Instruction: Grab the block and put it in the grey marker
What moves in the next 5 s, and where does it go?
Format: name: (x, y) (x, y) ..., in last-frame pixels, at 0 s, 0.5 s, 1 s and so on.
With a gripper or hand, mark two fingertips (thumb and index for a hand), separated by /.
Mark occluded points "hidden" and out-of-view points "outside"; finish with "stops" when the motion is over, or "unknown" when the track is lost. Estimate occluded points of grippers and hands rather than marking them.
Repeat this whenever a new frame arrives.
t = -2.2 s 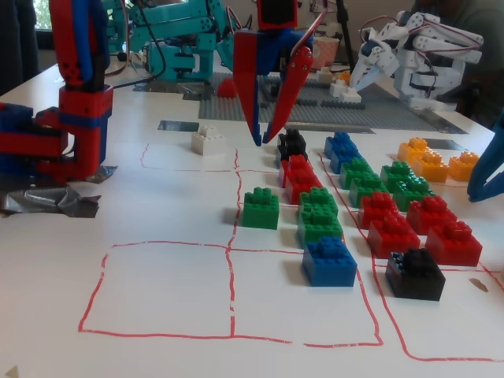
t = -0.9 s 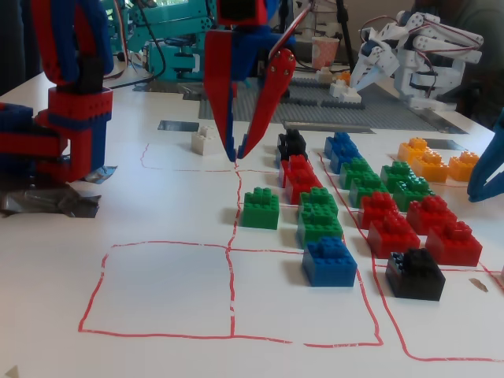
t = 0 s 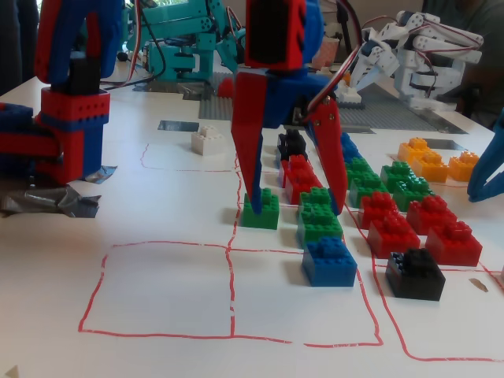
blue block: (329, 262) (329, 262) (329, 262) (329, 262) (324, 262) (310, 257) (315, 225) (320, 161) (312, 102) (279, 74) (244, 62)
red and blue gripper: (257, 214)/(338, 215) (274, 239)/(358, 242) (280, 253)/(363, 260) (289, 257)/(369, 262) (287, 263)/(357, 270) (284, 261)/(333, 268) (288, 230)/(338, 236) (292, 172)/(345, 171) (285, 116)/(333, 108) (257, 85)/(294, 74) (225, 70)/(254, 58)

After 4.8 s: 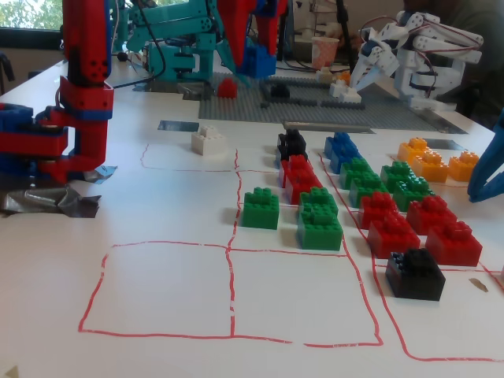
blue block: (258, 61) (221, 63) (190, 69) (187, 82) (183, 96) (180, 109) (178, 118) stops
blue block: hidden hidden hidden hidden hidden hidden hidden (474, 24) (398, 128) (381, 162) (387, 164)
red and blue gripper: (239, 69)/(270, 57) (202, 71)/(229, 59) (176, 76)/(198, 64) (173, 90)/(195, 77) (170, 103)/(192, 90) (168, 116)/(190, 103) (166, 117)/(194, 105) (196, 98)/(206, 95) (231, 90)/(237, 87) (259, 103)/(265, 100) (278, 123)/(285, 120)
human hand: outside outside outside outside outside outside outside outside (395, 155)/(376, 145) (386, 153)/(370, 141) (388, 144)/(372, 135)

